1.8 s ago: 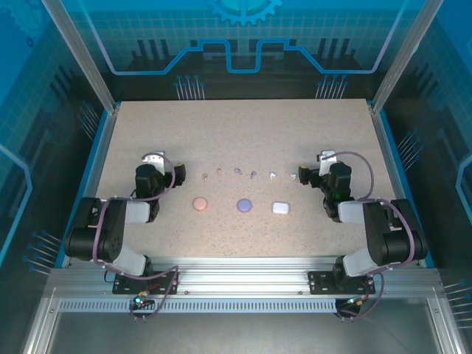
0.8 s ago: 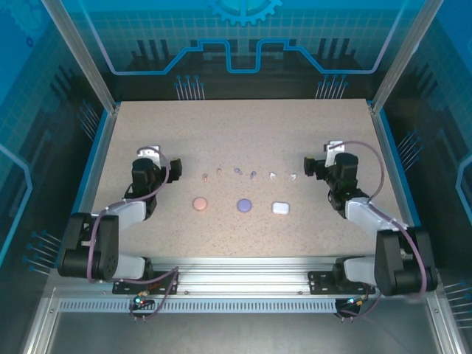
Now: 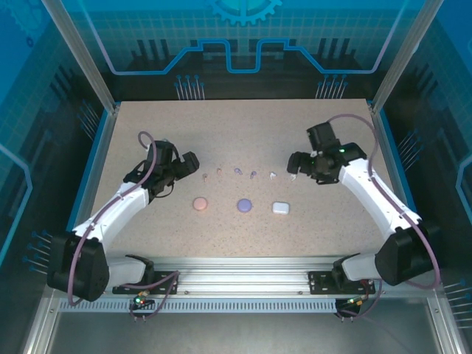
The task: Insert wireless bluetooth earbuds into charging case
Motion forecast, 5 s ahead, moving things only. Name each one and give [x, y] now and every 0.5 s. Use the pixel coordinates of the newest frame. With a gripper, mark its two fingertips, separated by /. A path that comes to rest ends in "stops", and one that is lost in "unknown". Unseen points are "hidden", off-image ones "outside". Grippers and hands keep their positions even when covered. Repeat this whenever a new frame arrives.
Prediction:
white charging case: [280, 208] [280, 208] [280, 208] [280, 208] [280, 208] [280, 208] [280, 208] [280, 199] [276, 180] [270, 172] [270, 172]
robot's left gripper: [169, 171]/[192, 160] [180, 166]/[202, 155] [189, 166]/[210, 154] [197, 170]/[218, 158] [198, 169]/[219, 157] [201, 168]/[221, 156] [202, 168]/[223, 156] [214, 173]/[231, 161] [240, 177]/[257, 171] [254, 176]/[266, 173] [263, 170]/[272, 168]
robot's right gripper: [297, 164]/[321, 172] [277, 193]/[302, 197] [274, 202]/[297, 205] [274, 203]/[295, 207] [274, 204]/[294, 209] [273, 204]/[292, 208] [274, 204]/[290, 207] [275, 192]/[289, 198] [270, 169]/[279, 180] [267, 160]/[275, 172] [267, 161]/[275, 174]

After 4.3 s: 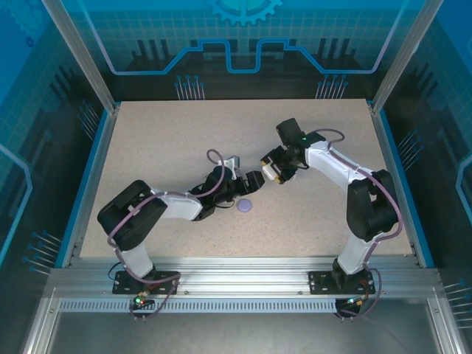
white charging case: [270, 173] [270, 172] [270, 172] [270, 171] [269, 171] [268, 171] [267, 164] [265, 160] [267, 162] stops
robot's left gripper: [249, 180]/[264, 176] [260, 171]/[270, 168] [265, 169]/[272, 167] [268, 168]/[271, 166] [267, 171]/[270, 169] [265, 164]/[268, 163] [267, 161]/[269, 160] [266, 159]/[268, 159] [266, 160]/[269, 161] [269, 161]/[272, 162] [270, 159]/[273, 160]
robot's right gripper: [268, 162]/[277, 175] [267, 161]/[275, 173] [266, 161]/[274, 174] [267, 161]/[275, 173] [272, 147]/[283, 167] [299, 137]/[311, 154] [280, 153]/[290, 160] [281, 153]/[290, 168] [280, 142]/[285, 166] [271, 146]/[276, 168] [271, 148]/[273, 163]

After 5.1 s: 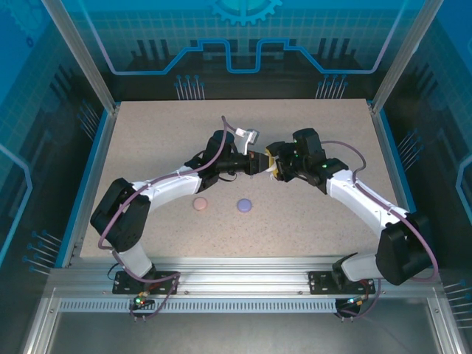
robot's right gripper: [271, 148]/[273, 163] [271, 148]/[273, 162] [271, 147]/[273, 162] [271, 147]/[274, 162] [272, 147]/[274, 161] [272, 147]/[274, 161] [272, 147]/[275, 162] [305, 129]/[312, 149] [279, 157]/[291, 162] [276, 160]/[287, 165] [282, 161]/[293, 167]

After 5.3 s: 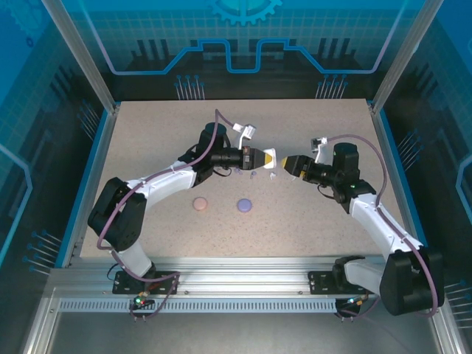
white charging case: [270, 159] [271, 158] [271, 158] [272, 157] [272, 157] [273, 154] [272, 146] [270, 152] [262, 155] stops
robot's left gripper: [269, 157]/[271, 158] [269, 157]/[271, 157] [269, 156]/[271, 156] [271, 158]/[273, 159] [272, 156]/[274, 157] [272, 156]/[277, 157] [254, 145]/[267, 149] [249, 141]/[260, 148] [253, 154]/[258, 157] [255, 156]/[259, 158] [256, 157]/[259, 158]
robot's right gripper: [285, 158]/[293, 163] [281, 157]/[286, 162] [277, 155]/[281, 159] [276, 158]/[279, 160] [278, 158]/[278, 158] [280, 156]/[280, 156] [282, 146]/[282, 146] [280, 151]/[280, 151] [271, 153]/[271, 153] [267, 152]/[267, 152] [267, 153]/[267, 153]

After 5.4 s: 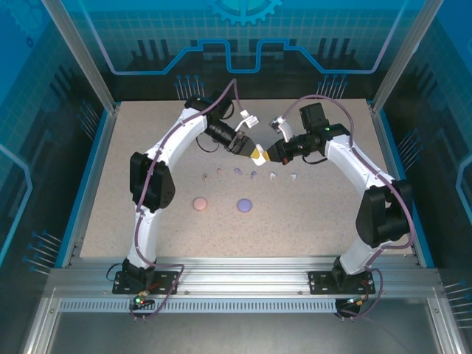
white charging case: [259, 155] [259, 155] [259, 155] [260, 156] [244, 151] [232, 135] [226, 113] [226, 102] stops
robot's left gripper: [256, 158]/[258, 159] [257, 158]/[259, 158] [257, 158]/[259, 159] [257, 158]/[259, 159] [243, 153]/[246, 155] [234, 137]/[239, 140] [223, 114]/[228, 116] [224, 103]/[230, 105] stops
robot's right gripper: [267, 153]/[267, 153] [267, 152]/[267, 152] [267, 153]/[267, 153] [277, 142]/[284, 139] [295, 145]/[308, 148] [277, 166]/[291, 172] [274, 161]/[287, 169] [272, 168]/[283, 175] [270, 167]/[282, 172] stops

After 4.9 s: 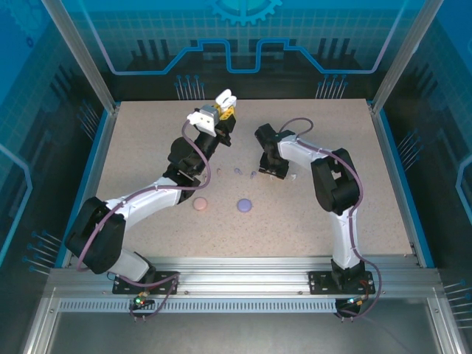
white charging case: [226, 100] [226, 101] [227, 101] [229, 101] [237, 100] [245, 100] [250, 100] stops
white earbud: [273, 176] [273, 176] [273, 177] [273, 178] hidden hidden hidden [258, 94] hidden hidden hidden
robot's left gripper: [225, 104]/[231, 106] [225, 104]/[231, 106] [225, 104]/[231, 106] [228, 105]/[234, 107] [236, 108]/[241, 111] [243, 100]/[249, 104] [249, 102]/[254, 106] stops
robot's right gripper: [269, 169]/[279, 173] [271, 170]/[279, 173] [274, 171]/[278, 173] [275, 171]/[279, 173] [284, 134]/[289, 137] [294, 94]/[299, 97] [283, 88]/[288, 90] [266, 81]/[270, 83] [261, 85]/[265, 87] [259, 89]/[263, 91] [257, 88]/[261, 90]

